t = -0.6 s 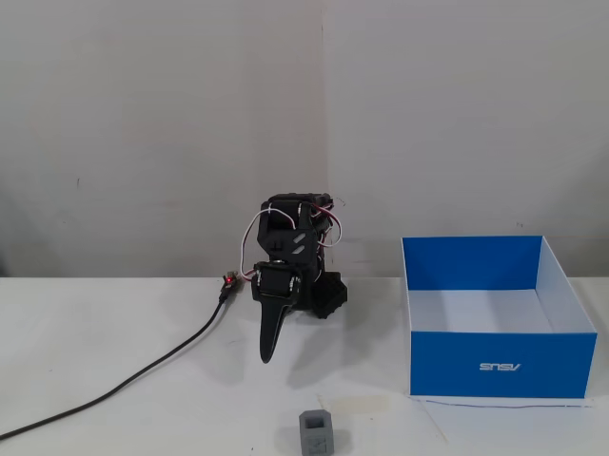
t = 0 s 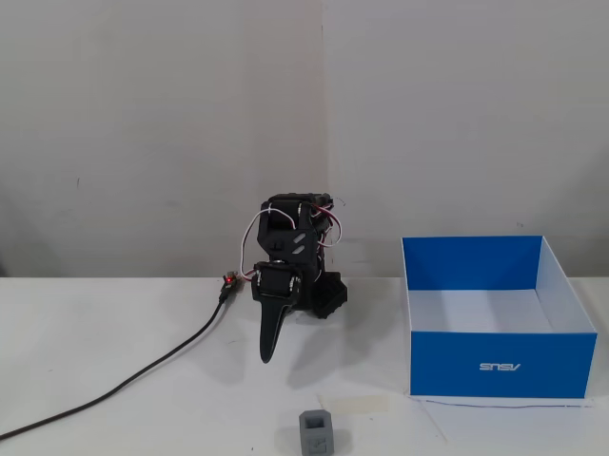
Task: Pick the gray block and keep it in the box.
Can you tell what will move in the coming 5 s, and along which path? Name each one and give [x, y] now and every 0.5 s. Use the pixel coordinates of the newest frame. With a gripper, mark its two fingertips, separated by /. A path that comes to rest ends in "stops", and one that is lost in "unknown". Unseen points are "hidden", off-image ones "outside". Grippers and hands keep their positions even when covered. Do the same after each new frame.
gripper: [272, 366]/[272, 366] [272, 366]/[272, 366] [272, 366]/[272, 366] [272, 366]/[272, 366] [283, 366]/[283, 366] [287, 351]/[287, 351] [290, 360]/[290, 360] [306, 379]/[304, 394] [311, 409]/[309, 435] [321, 422]/[322, 452] [321, 426]/[321, 444]

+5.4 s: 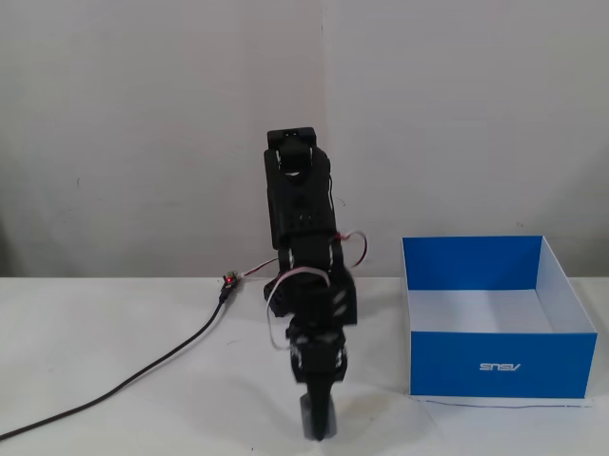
gray block: [318, 416] [383, 344] [462, 269] [479, 279] [497, 290] [515, 300] stops
gripper: [322, 417]/[323, 434] [382, 354]/[392, 362] [459, 282]/[478, 280] [485, 265]/[506, 259] [480, 269]/[515, 261] [418, 303]/[422, 303] [295, 343]/[296, 345] [275, 364]/[274, 365] [273, 367]/[273, 367] [280, 369]/[280, 369] [283, 368]/[283, 367]

